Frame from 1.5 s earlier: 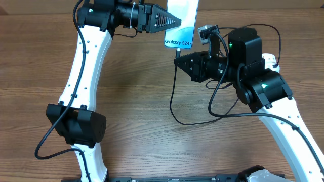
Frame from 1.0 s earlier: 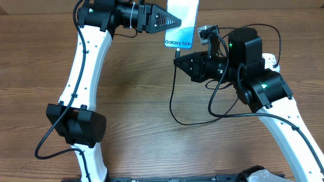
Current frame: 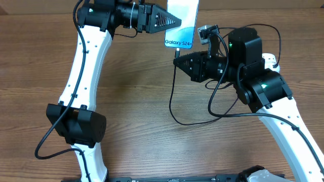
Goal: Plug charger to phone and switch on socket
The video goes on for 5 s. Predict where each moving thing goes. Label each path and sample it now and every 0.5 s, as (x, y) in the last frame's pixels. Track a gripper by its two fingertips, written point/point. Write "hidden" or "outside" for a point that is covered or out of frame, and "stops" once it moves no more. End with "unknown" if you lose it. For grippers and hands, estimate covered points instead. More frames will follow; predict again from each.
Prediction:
Galaxy smartphone: (182, 20) (182, 20) (183, 21) (183, 23) (175, 41) (168, 59) (164, 67) (164, 68) (167, 70) stops
black charger cable plug: (177, 53) (178, 53) (178, 54) (178, 55) (171, 68) (165, 82) (161, 88) (162, 89) (166, 89) stops
robot's left gripper: (180, 22)/(180, 22) (180, 22)/(180, 22) (181, 24)/(181, 24) (181, 25)/(181, 25) (173, 33)/(174, 33) (165, 62)/(166, 62) (164, 70)/(164, 70) (154, 73)/(164, 70) (147, 74)/(166, 69) (130, 35)/(154, 35) (122, 25)/(148, 25)
robot's right gripper: (176, 61)/(176, 61) (176, 61)/(176, 61) (179, 61)/(179, 61) (182, 57)/(182, 57) (187, 62)/(206, 64) (202, 67)/(224, 72) (202, 67)/(224, 73) (203, 67)/(225, 73) (208, 71)/(232, 78) (234, 61)/(256, 75) (288, 62)/(310, 79)

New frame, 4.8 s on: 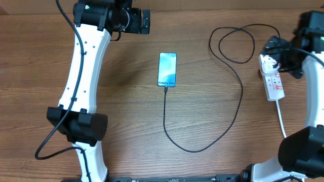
robot's right gripper: (268, 53)/(290, 68) (292, 69)/(312, 86) (284, 73)/(301, 90) (279, 74)/(296, 91) (279, 75)/(296, 91) (277, 75)/(293, 92) (283, 76)/(298, 95) (276, 68)/(298, 89) (240, 107)/(266, 119) (237, 112)/(263, 124) (236, 99)/(263, 101)

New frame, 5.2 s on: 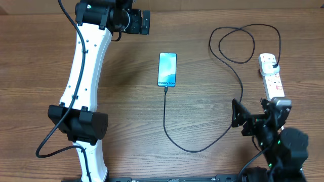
robot's left gripper: (122, 25)/(148, 25) (122, 25)/(148, 25) (122, 25)/(148, 25) (122, 25)/(148, 25) (122, 25)/(148, 25) (117, 34)/(143, 35) (98, 69)/(126, 71) (88, 99)/(117, 99) (82, 112)/(111, 110) (77, 113)/(107, 111) (76, 107)/(105, 104)
robot's right gripper: (234, 101)/(261, 100) (226, 103)/(252, 97) (225, 104)/(251, 100) stops

